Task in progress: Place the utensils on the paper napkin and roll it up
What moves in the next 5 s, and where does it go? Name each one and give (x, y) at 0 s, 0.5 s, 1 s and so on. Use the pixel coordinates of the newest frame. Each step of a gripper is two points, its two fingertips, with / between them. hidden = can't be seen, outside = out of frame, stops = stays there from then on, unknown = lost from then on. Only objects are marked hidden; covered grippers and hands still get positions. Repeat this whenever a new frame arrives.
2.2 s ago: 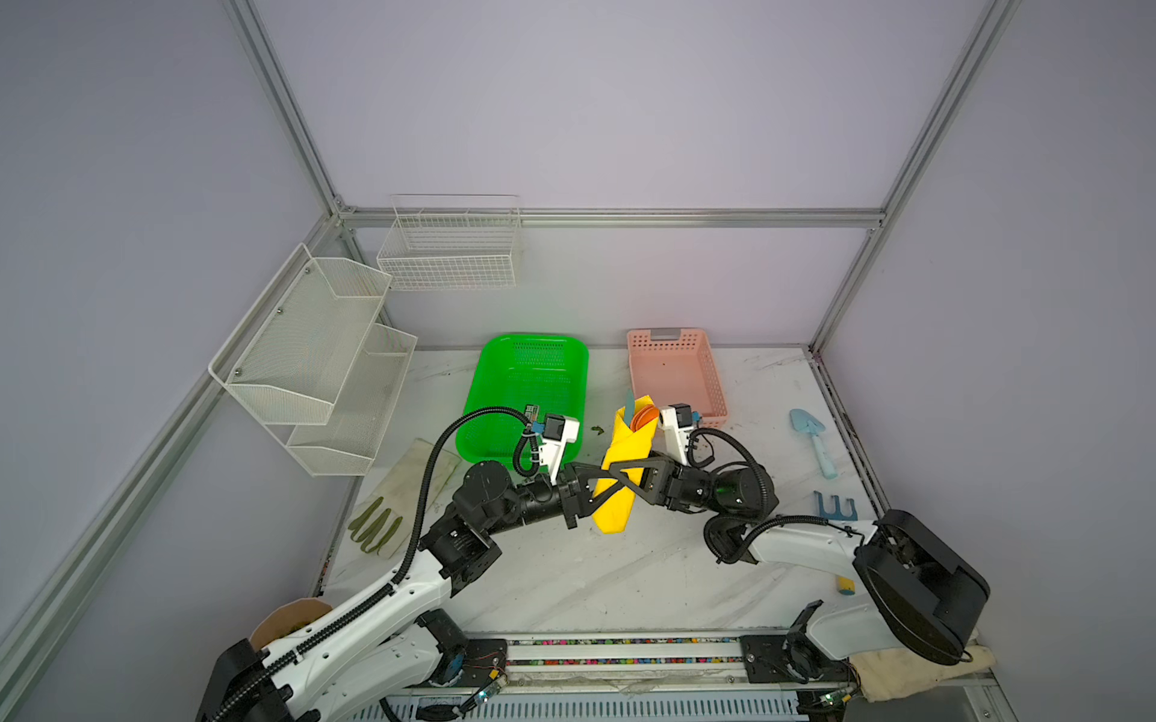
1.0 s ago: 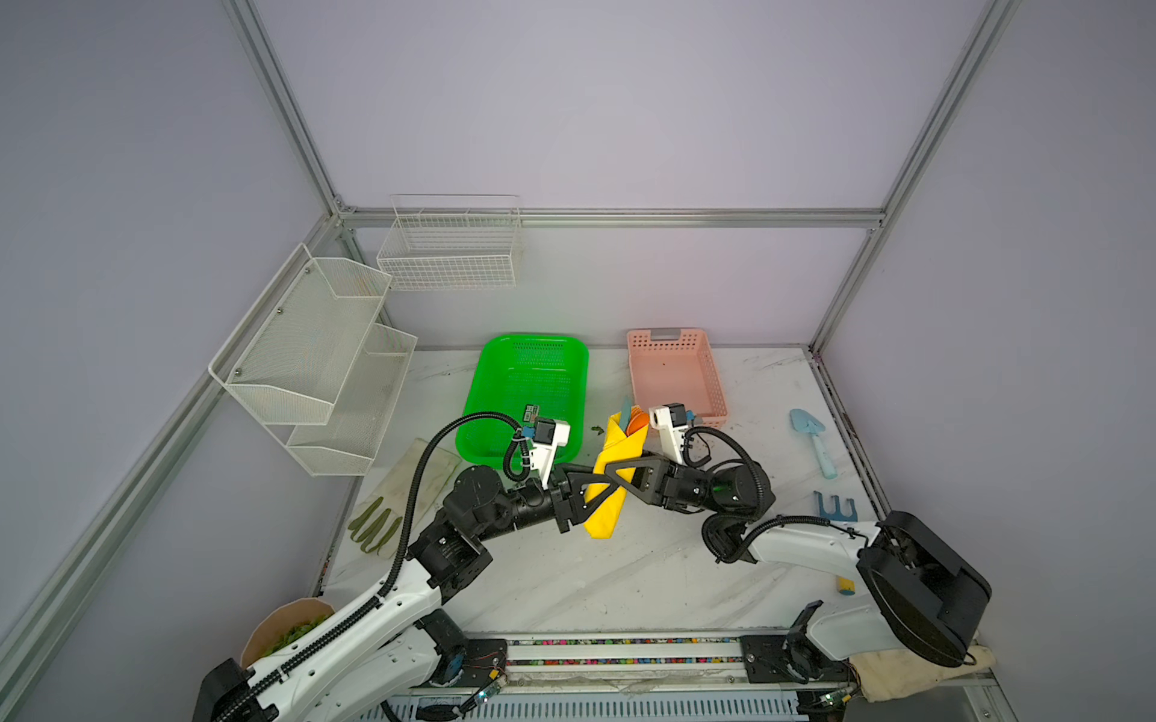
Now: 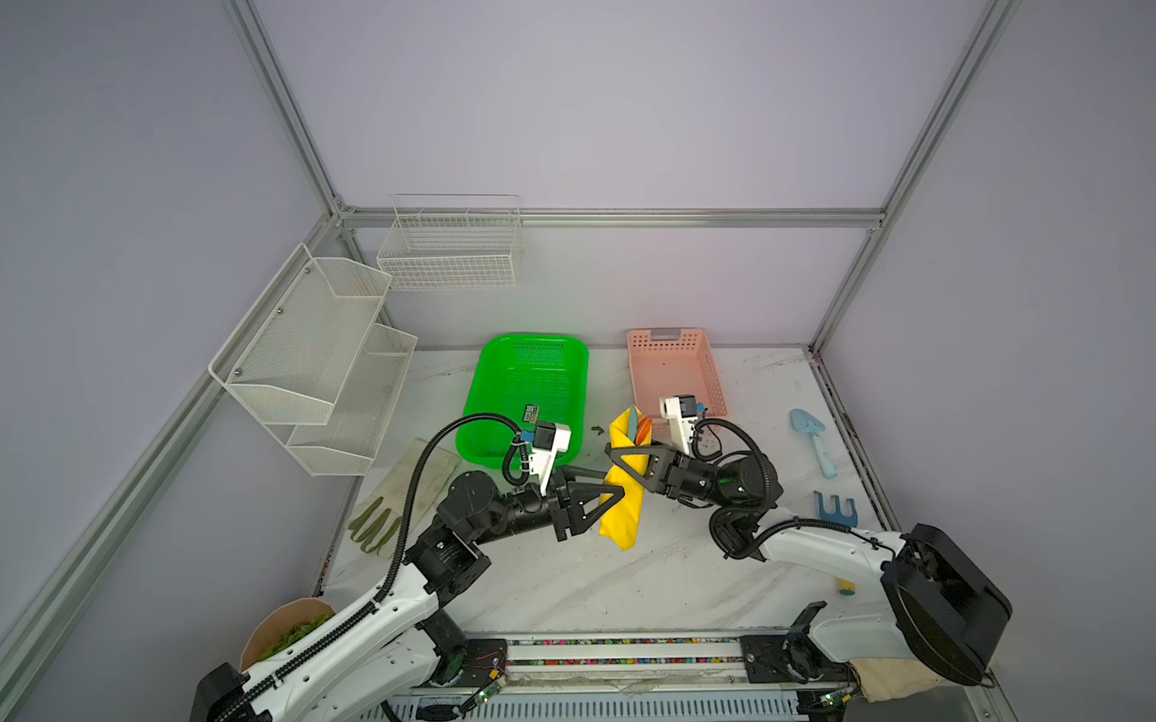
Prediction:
yellow napkin roll with utensils: (625, 478) (627, 474) (627, 472) (629, 467) (628, 465) (627, 464) (626, 463) (627, 459) (631, 450) stops
robot's left gripper: (616, 478)/(622, 490) (618, 484)/(619, 485) (589, 475)/(598, 484) (605, 478)/(617, 489) (618, 476)/(626, 482) (622, 476)/(622, 476) (619, 472)/(619, 473) (609, 470)/(618, 481) (577, 457)/(595, 469) (610, 468)/(631, 482) (612, 459)/(635, 472)
robot's right gripper: (611, 455)/(606, 450) (611, 449)/(610, 448) (614, 444)/(613, 443) (615, 438)/(615, 437) (614, 438)/(614, 437) (614, 436)/(614, 436) (616, 441)/(615, 440) (616, 441)/(616, 440) (626, 427)/(627, 426) stops

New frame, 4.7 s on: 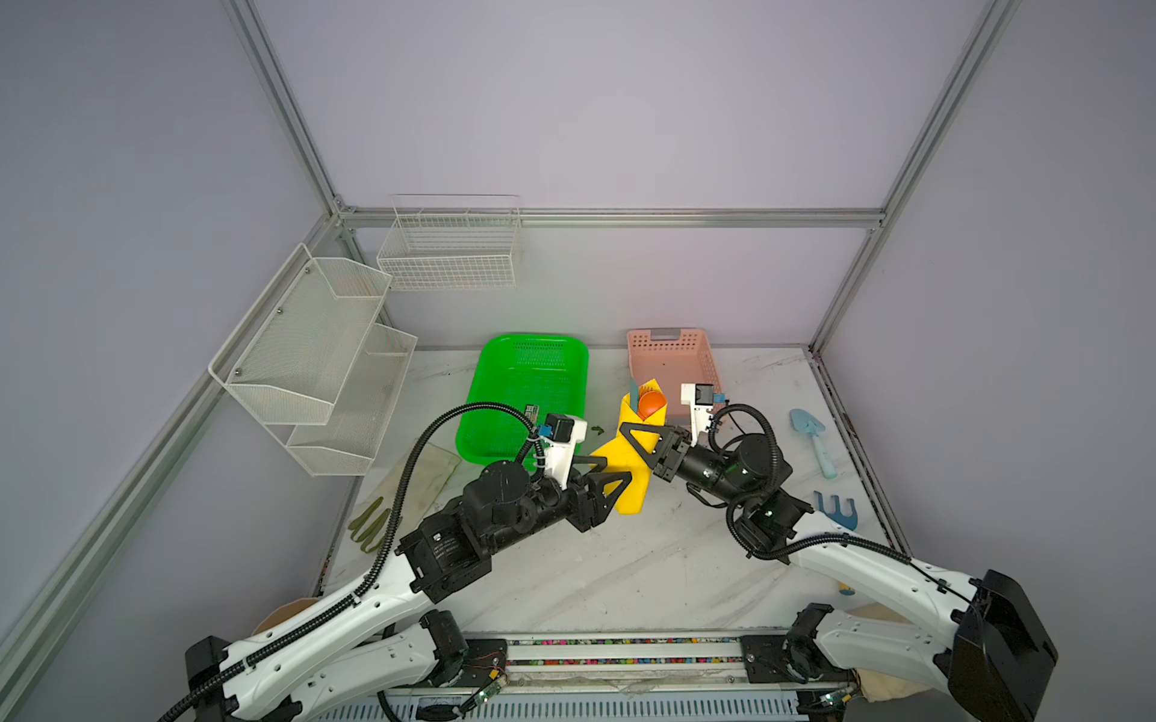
robot's left gripper: (608, 462)/(631, 476) (614, 459)/(637, 473) (622, 458)/(634, 465) (624, 459)/(631, 464) (628, 459)/(629, 460) (621, 457)/(622, 458) (623, 455)/(624, 456) (625, 455)/(625, 456) (618, 452)/(629, 462) (591, 448)/(609, 462) (561, 445)/(590, 458)
robot's right gripper: (622, 426)/(623, 425) (620, 429)/(620, 428) (621, 428)/(621, 428) (620, 430)/(620, 429) (620, 429)/(620, 428) (628, 435)/(626, 428) (626, 454)/(624, 444) (626, 449)/(626, 447) stops

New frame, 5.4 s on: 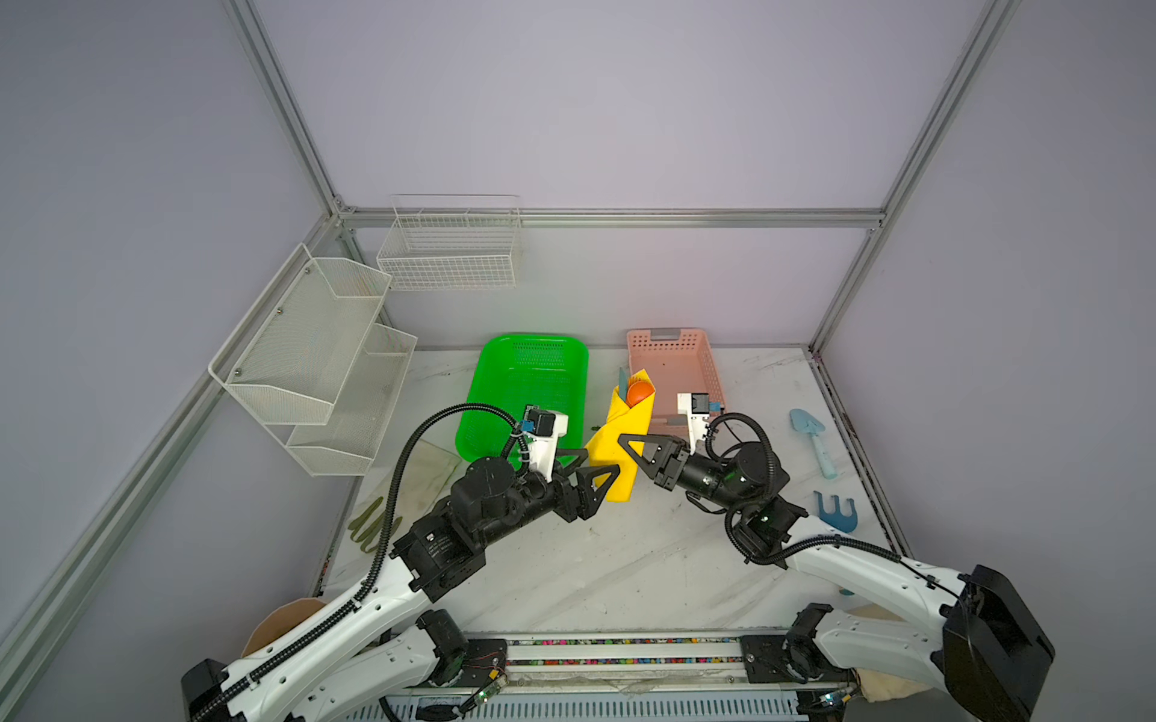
robot's left gripper: (589, 453)/(619, 468) (601, 451)/(626, 464) (617, 457)/(627, 463) (621, 455)/(625, 458) (621, 456)/(623, 458) (622, 456)/(623, 458) (627, 463)/(628, 465) (624, 465)/(626, 467) (615, 458)/(625, 471) (549, 452)/(582, 462) (465, 403)/(500, 387)
robot's right gripper: (620, 438)/(621, 437) (619, 436)/(620, 436) (618, 434)/(618, 434) (619, 433)/(618, 432) (618, 435)/(617, 433) (621, 449)/(617, 438) (616, 452)/(610, 439) (610, 447)/(608, 444) (607, 443)/(606, 441) (604, 424)/(605, 423) (582, 421)/(584, 420)

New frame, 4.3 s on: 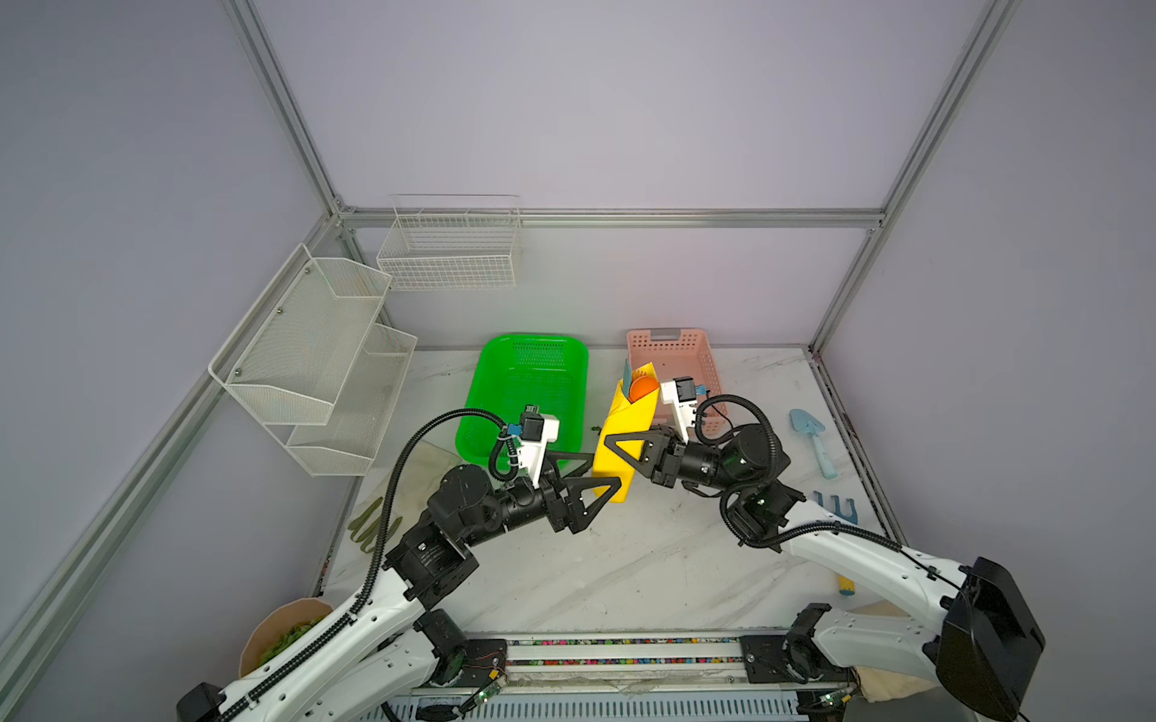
yellow napkin roll with utensils: (623, 433) (613, 426) (602, 420) (600, 419) (601, 422) (590, 413) (560, 412) (550, 406) (540, 415) stops
green plastic tray: (526, 399) (526, 399) (526, 399) (526, 399) (535, 399) (557, 397) stops
robot's left gripper: (597, 458)/(619, 480) (490, 412)/(530, 404) (470, 405)/(502, 391) (468, 397)/(501, 386) (475, 408)/(503, 400) (506, 411)/(518, 409) (493, 402)/(523, 396) (488, 405)/(516, 395) (493, 408)/(518, 397) (501, 411)/(523, 401) (503, 409)/(525, 399)
robot's right gripper: (606, 439)/(606, 438) (585, 412)/(587, 412) (583, 420)/(585, 420) (587, 420)/(589, 419) (588, 426)/(590, 426) (578, 415)/(581, 415) (548, 416)/(551, 416) (537, 409)/(540, 409) (532, 417)/(534, 417) (525, 426)/(529, 426) (523, 424)/(533, 426)

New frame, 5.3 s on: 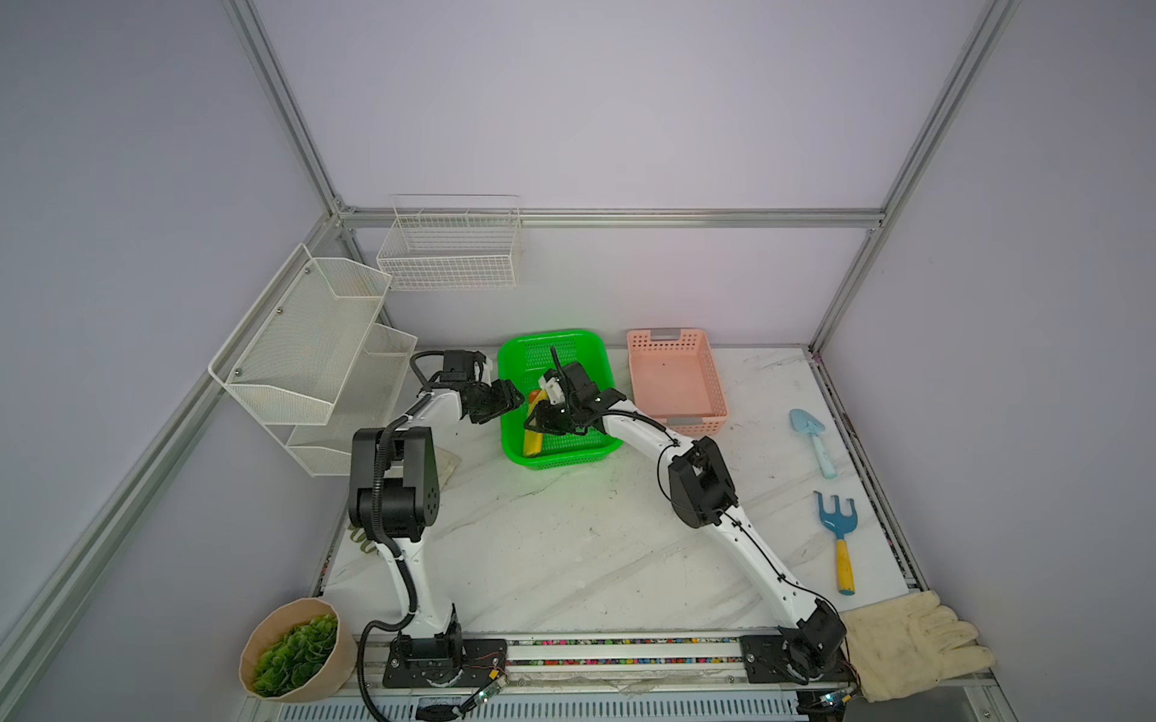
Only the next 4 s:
robot's left gripper: (504, 407)/(524, 397) (503, 406)/(523, 396) (503, 406)/(523, 396) (503, 406)/(523, 396) (489, 393)/(518, 381) (425, 425)/(473, 411) (419, 476)/(466, 462) (425, 452)/(471, 441) (436, 452)/(482, 446)
robot's right gripper: (522, 426)/(531, 427) (515, 419)/(544, 421) (526, 417)/(558, 417) (539, 415)/(573, 413) (554, 372)/(594, 369) (717, 375)/(765, 387) (748, 440)/(794, 455) (757, 423)/(800, 440) (745, 410)/(788, 421)

